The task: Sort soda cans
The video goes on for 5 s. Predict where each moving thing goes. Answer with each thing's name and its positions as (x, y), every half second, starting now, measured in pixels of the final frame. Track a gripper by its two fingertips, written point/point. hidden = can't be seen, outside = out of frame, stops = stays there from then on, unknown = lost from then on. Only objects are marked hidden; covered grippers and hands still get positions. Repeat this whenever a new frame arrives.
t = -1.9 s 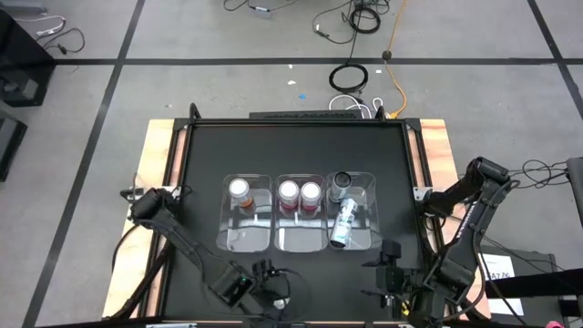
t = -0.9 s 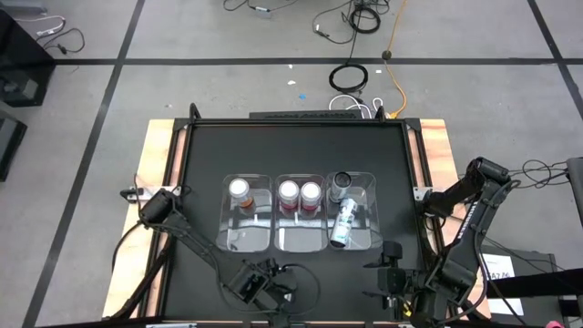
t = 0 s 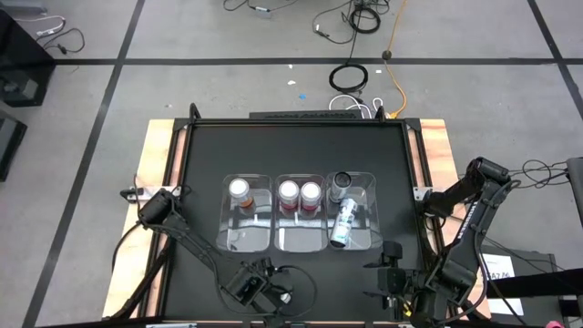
orange bottle with white cap: (281, 299) (282, 295) (282, 288) (281, 272) (275, 250) (268, 237) (260, 227) (256, 218) (261, 211) (264, 203) (266, 196)
left gripper: (291, 291)/(277, 307) (293, 287)/(278, 304) (292, 279)/(277, 297) (290, 264)/(276, 281) (283, 242)/(272, 260) (274, 229)/(265, 247) (264, 218)/(257, 237) (258, 209)/(254, 228) (262, 202)/(260, 221) (265, 194)/(263, 213) (267, 187)/(266, 206)
right gripper: (363, 266)/(363, 292) (363, 266)/(363, 292) (363, 266)/(363, 292) (363, 264)/(362, 290) (361, 258)/(357, 283) (356, 249)/(350, 273) (350, 240)/(342, 261) (345, 231)/(334, 251) (342, 228)/(331, 248) stops

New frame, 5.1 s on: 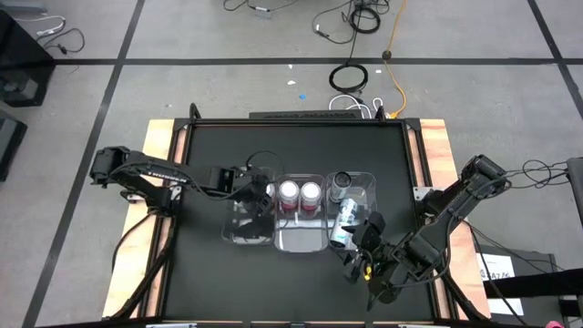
left gripper: (268, 186)/(266, 205) (267, 179)/(265, 199) (267, 179)/(265, 198) (267, 179)/(265, 198) (267, 178)/(265, 198) (268, 175)/(265, 200) (270, 169)/(264, 198) (264, 167)/(257, 198) (253, 188)/(247, 221) (253, 216)/(248, 247) (251, 228)/(244, 257)
right gripper: (341, 228)/(331, 248) (342, 230)/(331, 250) (342, 230)/(331, 250) (342, 230)/(331, 250) (342, 230)/(331, 250) (342, 230)/(331, 250) (342, 233)/(331, 253) (343, 236)/(332, 256) (343, 238)/(334, 259) (345, 244)/(337, 265) (339, 244)/(335, 264)

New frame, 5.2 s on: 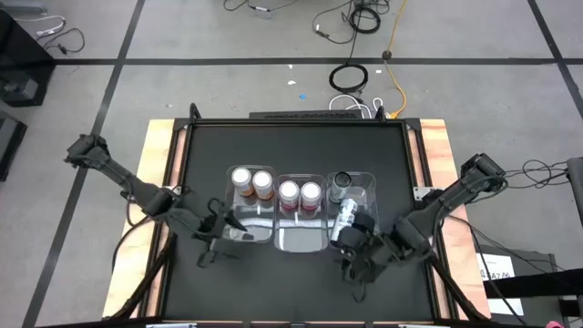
left gripper: (247, 231)/(240, 259) (227, 214)/(215, 241) (218, 202)/(204, 228) (222, 197)/(212, 222) (226, 192)/(220, 217) (229, 189)/(225, 214) stops
right gripper: (333, 242)/(332, 261) (332, 223)/(333, 244) (331, 211)/(336, 232) (332, 210)/(341, 228) (334, 209)/(347, 224) (334, 210)/(352, 222) (334, 213)/(354, 223) (334, 216)/(356, 224) (332, 219)/(355, 227) stops

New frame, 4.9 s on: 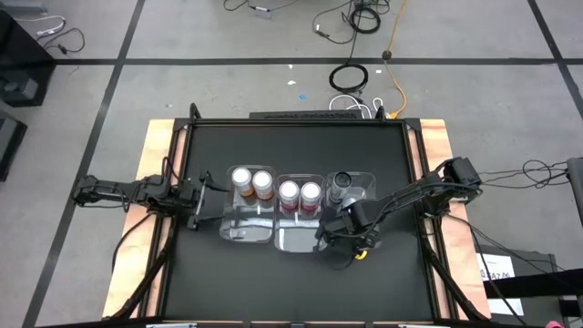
white and blue can: (343, 222) (342, 222) (343, 221) (344, 219) (347, 216) (356, 212) (359, 208) (360, 204) (361, 200) (362, 196) (363, 191)
right gripper: (332, 220)/(352, 228) (332, 220)/(351, 227) (334, 217)/(351, 227) (342, 212)/(346, 226) (351, 207)/(343, 225) (363, 203)/(349, 220) (368, 200)/(352, 215) (370, 196)/(353, 211) (372, 192)/(354, 207) (373, 189)/(355, 204) (374, 185)/(356, 200)

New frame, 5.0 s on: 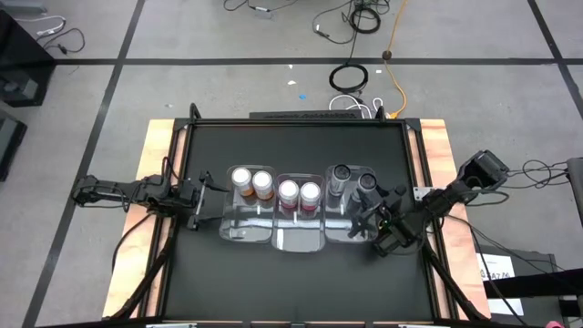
right gripper: (374, 185)/(356, 200) (374, 185)/(354, 202) (373, 183)/(351, 205) (376, 175)/(354, 202) (379, 165)/(359, 197) (366, 173)/(355, 189) (368, 181)/(359, 198) (370, 188)/(363, 208) (373, 191)/(369, 207) (378, 191)/(377, 198) (376, 192)/(376, 195)

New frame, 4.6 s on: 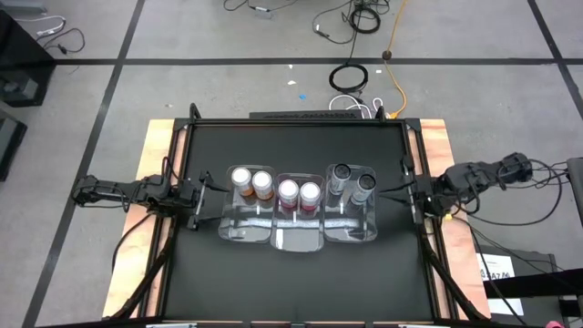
right gripper: (379, 191)/(379, 196) (376, 192)/(376, 195) (370, 196)/(370, 198) stops

